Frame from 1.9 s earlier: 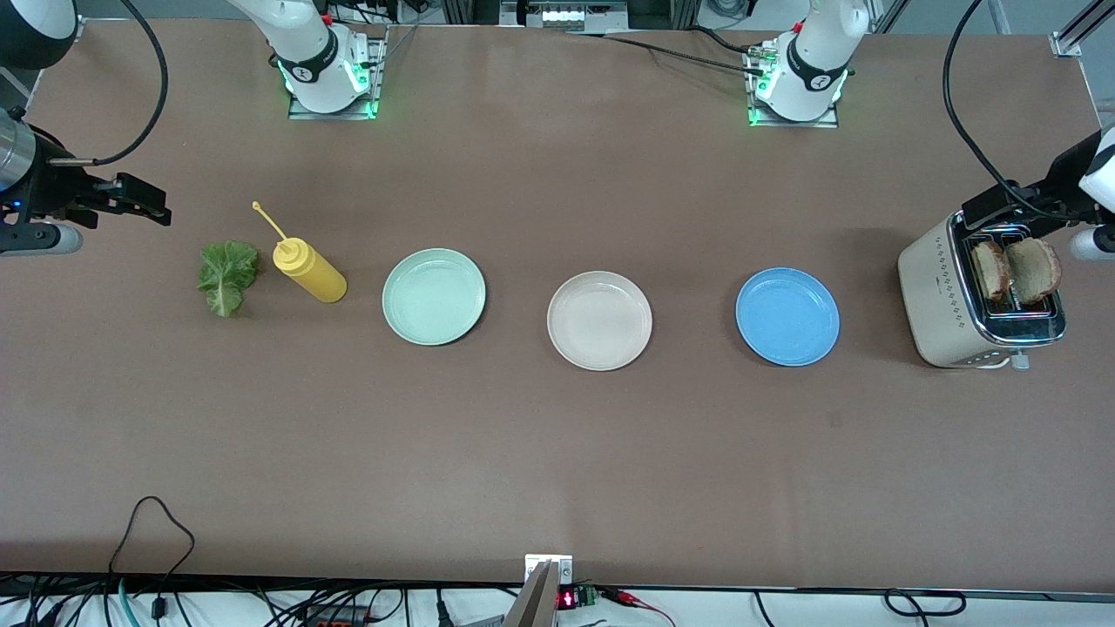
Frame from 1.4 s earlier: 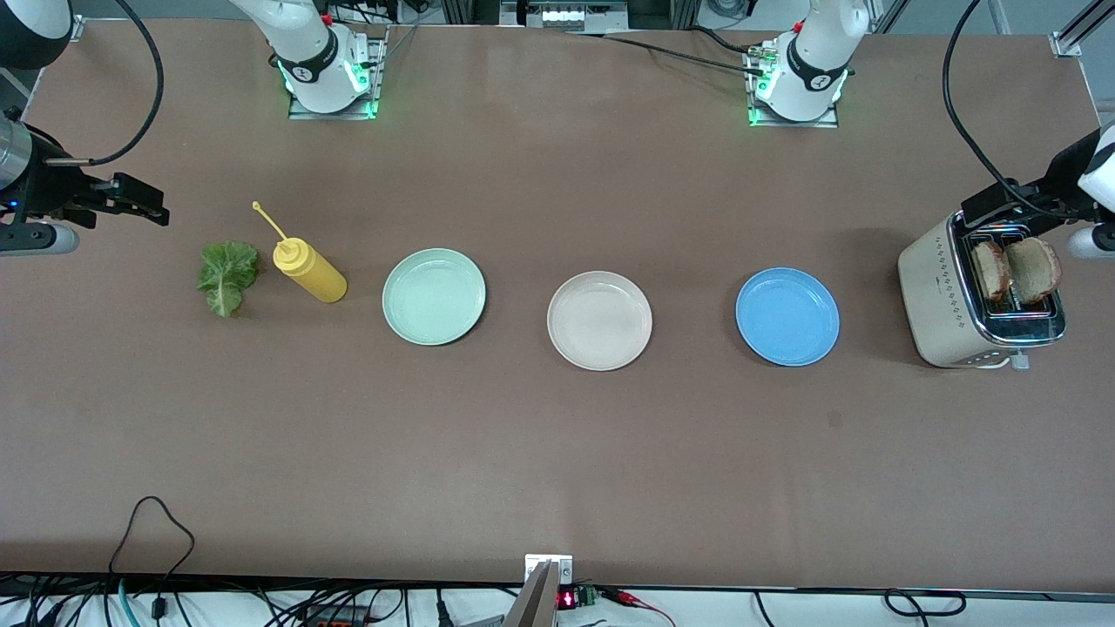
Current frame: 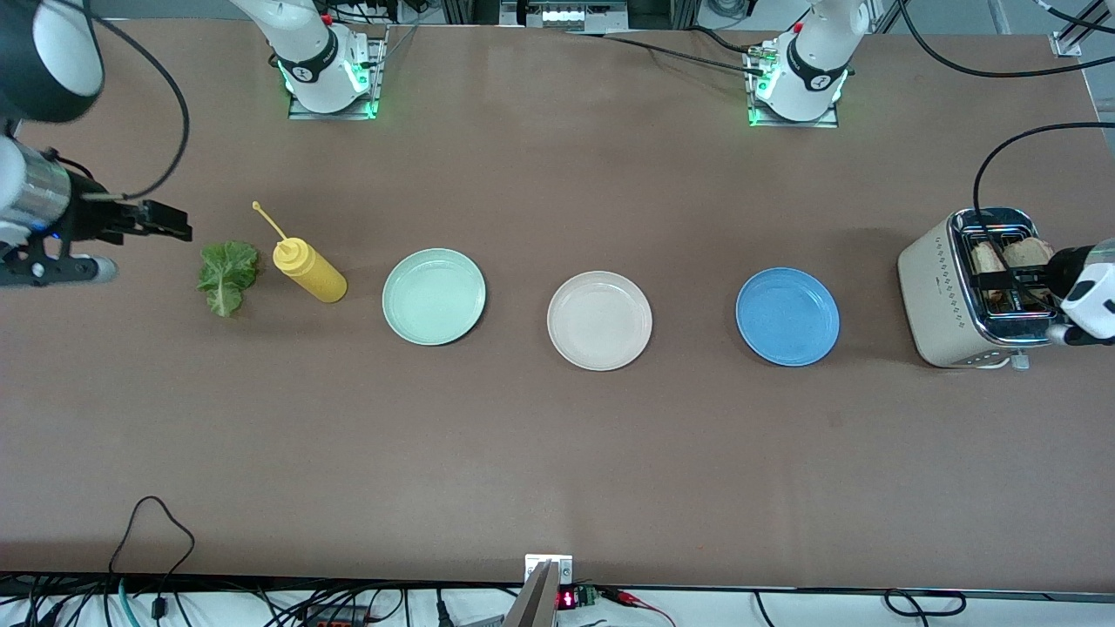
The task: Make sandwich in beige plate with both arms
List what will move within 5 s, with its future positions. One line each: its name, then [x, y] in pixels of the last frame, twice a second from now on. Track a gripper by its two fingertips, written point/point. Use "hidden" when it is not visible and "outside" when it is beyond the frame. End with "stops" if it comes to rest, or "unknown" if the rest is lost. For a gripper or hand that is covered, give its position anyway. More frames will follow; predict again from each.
bread slice: [988, 273] [992, 268] [996, 263] [1000, 258] [837, 267] [670, 277] [624, 287] [605, 297] [586, 308] [593, 322] [605, 327]
robot's left gripper: [974, 281]/[1025, 277] [962, 264]/[991, 262] [981, 260]/[987, 260] [1015, 232]/[1021, 232] [845, 220]/[852, 221] [664, 254]/[670, 255] [595, 275]/[601, 276] [591, 286]/[596, 287] [589, 291]/[594, 292] [614, 310]/[618, 310] [619, 322]/[643, 325]
robot's right gripper: [124, 239]/[187, 235] [138, 244]/[199, 240] [146, 242]/[206, 237] [151, 233]/[211, 228] [168, 234]/[226, 228] [167, 227]/[225, 218] [161, 233]/[213, 214] [182, 258]/[213, 222] [194, 263]/[214, 222] [202, 266]/[221, 224] [209, 277]/[229, 235]

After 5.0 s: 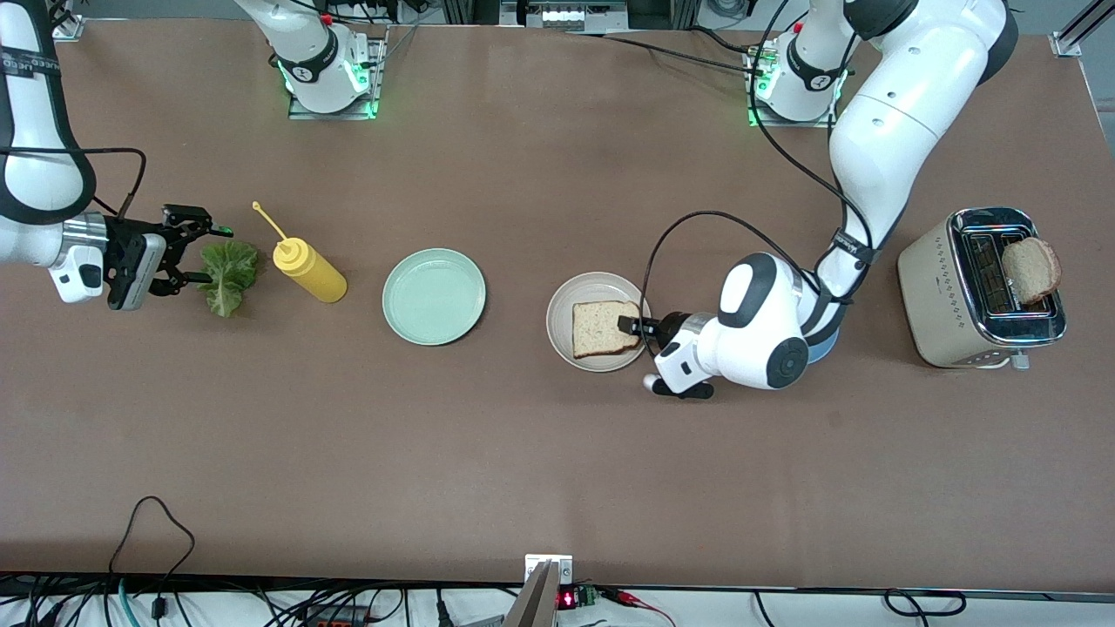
yellow mustard bottle: [308, 268] [308, 268] [308, 268] [308, 268] [308, 268] [308, 268] [308, 268] [311, 274] [315, 283] [322, 293] [329, 303]
robot's left gripper: [619, 320]/[641, 324] [663, 330]/[707, 340] [749, 343]/[802, 353] [873, 342]/[937, 346] [955, 301]/[1027, 299] [948, 250]/[1020, 249] [945, 242]/[1016, 240] [945, 242]/[1016, 240] [944, 241]/[1015, 240] [947, 243]/[1018, 241] [953, 245]/[1024, 242]
robot's right gripper: [209, 277]/[229, 235] [207, 279]/[224, 235] [230, 283]/[234, 235] [266, 289]/[267, 242] [285, 292]/[286, 247] [291, 297]/[293, 251] [306, 301]/[308, 256] [317, 305]/[319, 260] [327, 305]/[328, 265] [336, 305]/[336, 275] [344, 321]/[344, 291]

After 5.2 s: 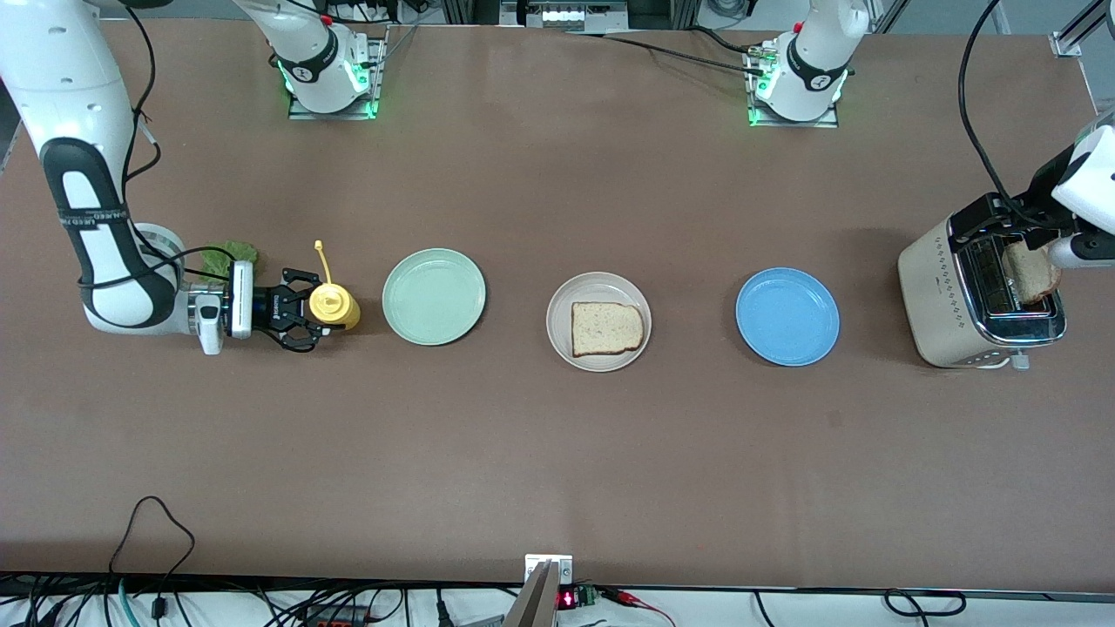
yellow mustard bottle: [333, 307] [338, 310] [374, 313] [446, 300] [498, 281] [523, 285] [504, 296] [451, 308] [390, 304] [328, 300] [311, 277]
robot's right gripper: [345, 324]/[345, 294] [342, 328]/[342, 295] [370, 328]/[373, 293] [422, 312]/[430, 278] [477, 294]/[486, 263] [503, 299]/[513, 270] [492, 313]/[501, 283] [416, 332]/[421, 298] [334, 342]/[334, 308] [318, 330]/[317, 299] [320, 299]/[321, 269]

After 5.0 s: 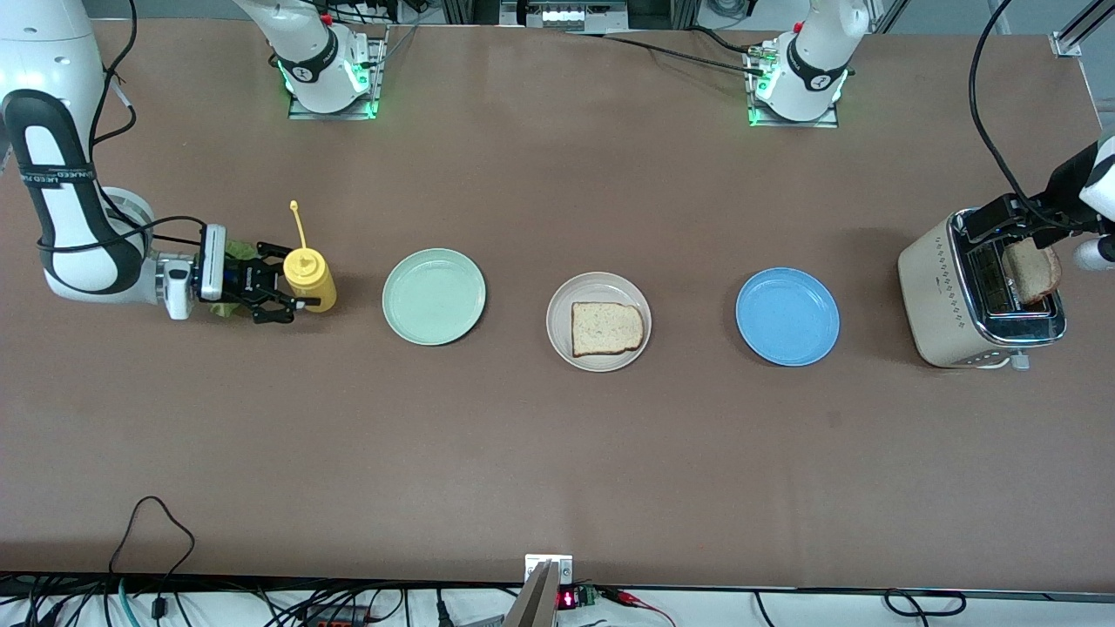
yellow mustard bottle: [310, 279] [326, 253] [326, 251] [322, 251] stops
robot's left gripper: [964, 247]/[1032, 243] [964, 247]/[1032, 243] [959, 247]/[1028, 243] [958, 247]/[1027, 244] [958, 247]/[1026, 244] [957, 247]/[1026, 244] [956, 247]/[1024, 245] [956, 248]/[1025, 245] [956, 247]/[1024, 244] [949, 238]/[1017, 235] [940, 237]/[1008, 235]
robot's right gripper: [320, 301]/[320, 271] [337, 273]/[337, 244] [337, 270]/[338, 242] [338, 269]/[339, 242] [326, 279]/[329, 236] [304, 280]/[308, 237] [282, 281]/[285, 239] [217, 299]/[224, 253] [190, 305]/[207, 270] [172, 319]/[203, 300] [177, 316]/[215, 312]

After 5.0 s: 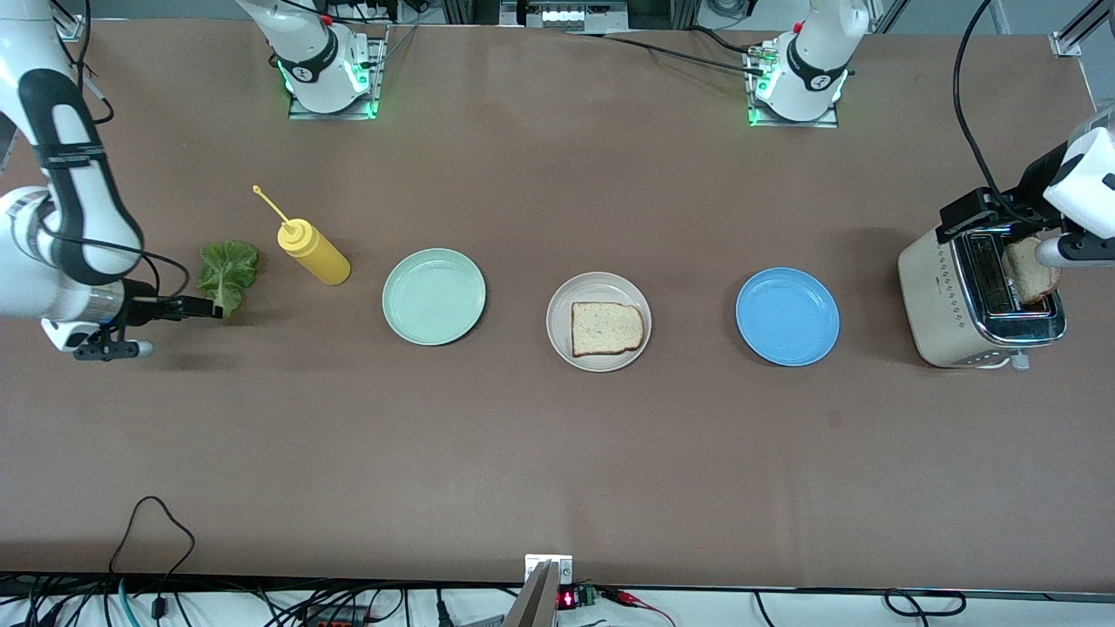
green lettuce leaf: [226, 277] [226, 277] [226, 277] [221, 279] [182, 285] [236, 265] [293, 243] [431, 262] [533, 281] [565, 296] [596, 311]
robot's right gripper: [178, 315]/[217, 313] [194, 302]/[235, 303] [206, 301]/[232, 301] [206, 305]/[207, 305] [167, 312]/[169, 312] [167, 293]/[169, 293] [263, 275]/[265, 276] [396, 275]/[398, 276] [520, 305]/[521, 307] [573, 318]/[573, 320] [583, 316]/[584, 318]

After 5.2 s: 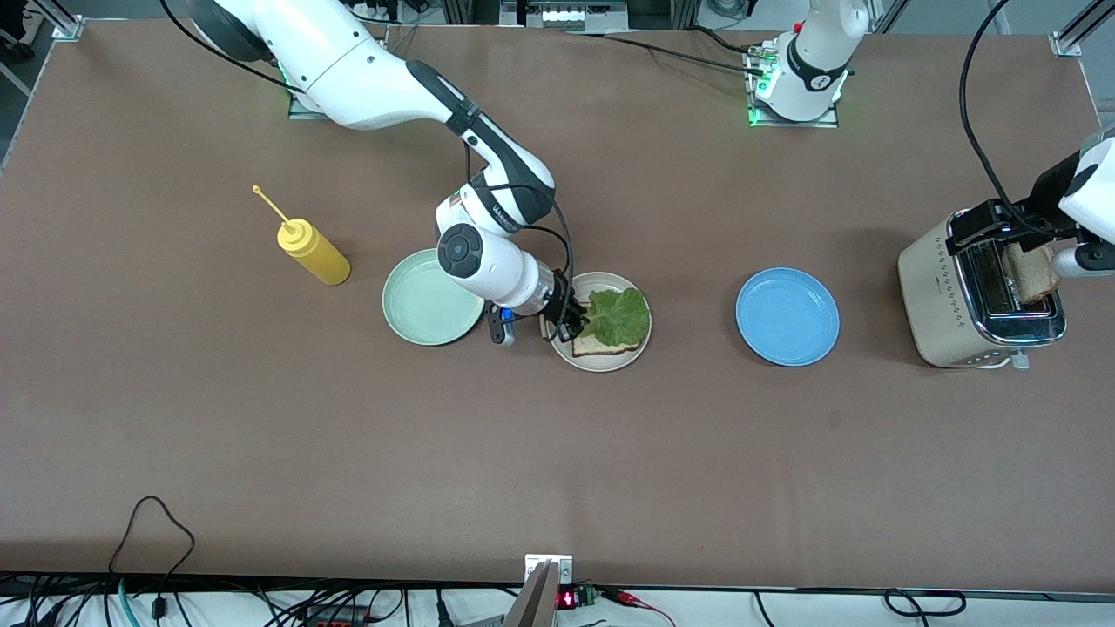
bread slice: [1030, 272] [1030, 272] [1030, 272] [1030, 272] [1030, 272] [1031, 271] [1036, 268] [1042, 266] [976, 253] [868, 239] [718, 261]
robot's left gripper: [951, 248]/[1018, 246] [951, 250]/[1019, 247] [944, 254]/[1011, 251] [934, 264]/[998, 262] [1020, 280]/[1081, 267] [1055, 283]/[1107, 274] [1022, 271]/[1057, 265] [1032, 261]/[1039, 260] [1091, 207]/[1097, 208] [888, 223]/[891, 226] [701, 245]/[704, 248]
robot's right gripper: [582, 315]/[584, 323] [578, 303]/[587, 334] [535, 290]/[556, 334] [371, 268]/[413, 299] [205, 261]/[261, 268] [114, 254]/[176, 252] [107, 240]/[173, 233] [115, 220]/[181, 211] [106, 226]/[173, 218] stops

